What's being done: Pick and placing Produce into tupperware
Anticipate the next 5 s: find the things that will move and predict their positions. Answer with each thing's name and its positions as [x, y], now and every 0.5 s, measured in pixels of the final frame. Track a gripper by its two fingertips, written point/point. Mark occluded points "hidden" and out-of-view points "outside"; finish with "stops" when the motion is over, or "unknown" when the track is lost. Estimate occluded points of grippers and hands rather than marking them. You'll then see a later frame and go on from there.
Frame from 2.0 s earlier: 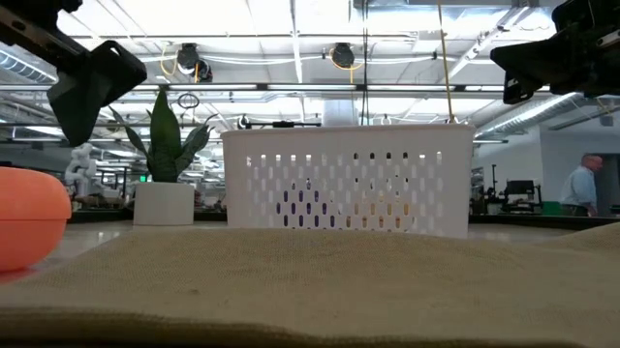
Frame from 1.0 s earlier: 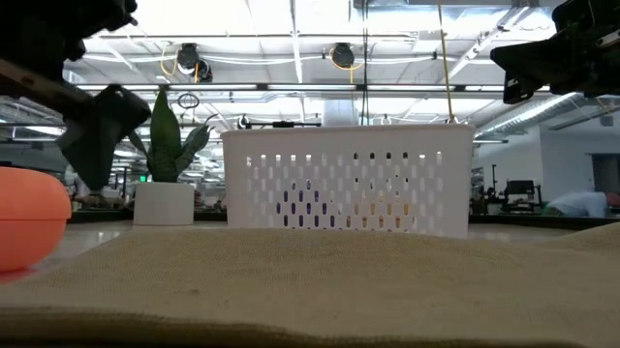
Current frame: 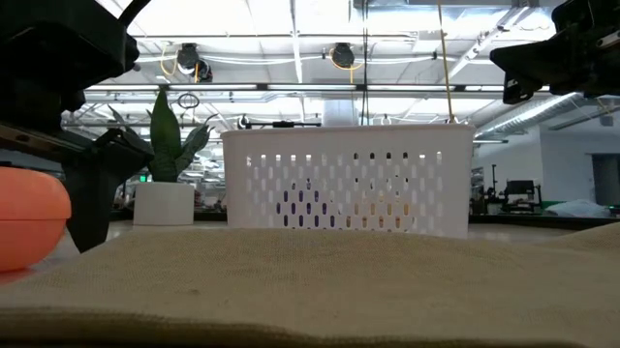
orange toy fruit: [10, 219] [11, 188] [12, 157] [57, 54] [136, 27] [169, 39] [188, 32] [236, 12] [295, 7] [336, 55] [365, 99]
robot's left gripper: [96, 257]/outside [81, 257]/outside [64, 198]/outside [114, 91]/[10, 59] [171, 51]/[126, 30] [196, 66]/[172, 52] [212, 57]/[197, 41] [261, 35]/[245, 13] [318, 26]/outside [361, 86]/[344, 68] [395, 119]/[385, 104]

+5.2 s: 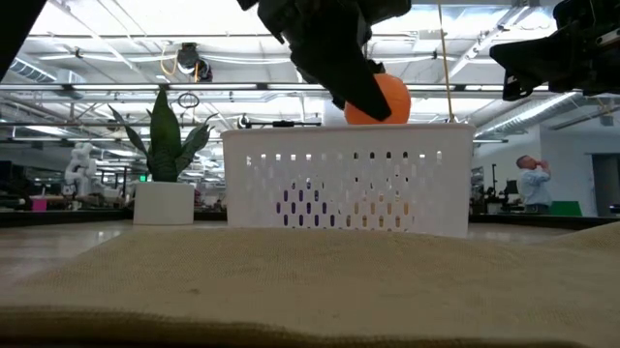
orange toy fruit: [377, 105] [378, 110] [379, 115] [376, 125] [358, 153] [349, 157] [354, 161] [378, 184] [403, 207] stops
robot's left gripper: [397, 131]/[385, 116] [399, 142]/[389, 119] [406, 134]/[394, 105] [390, 157]/[380, 134] [374, 178]/[360, 162] [360, 186]/[342, 170] [361, 185]/[345, 169] [363, 187]/[342, 168] [359, 138]/[345, 123] [333, 21]/[333, 21] [286, 1]/[286, 1]

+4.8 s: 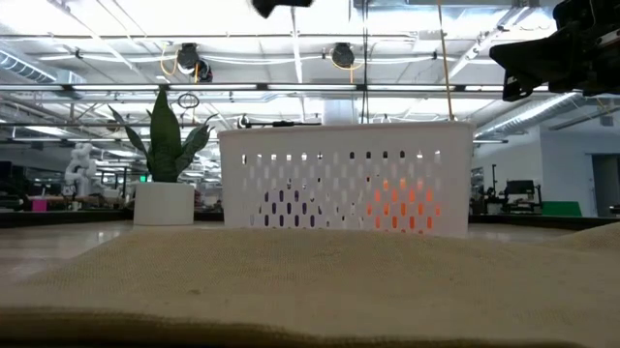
robot's left gripper: [311, 1]/[311, 1] [264, 27]/[264, 27] outside [165, 22]/[165, 22] [112, 12]/[112, 12] [110, 49]/[110, 49] [110, 53]/[110, 53] [120, 61]/[119, 61] stops
robot's right gripper: [494, 55]/[494, 55] [494, 54]/[494, 54] [494, 47]/[494, 47] [494, 48]/[494, 48] [494, 48]/[494, 48] [494, 50]/[494, 50] [493, 51]/[493, 51] [476, 68]/[476, 68] stops

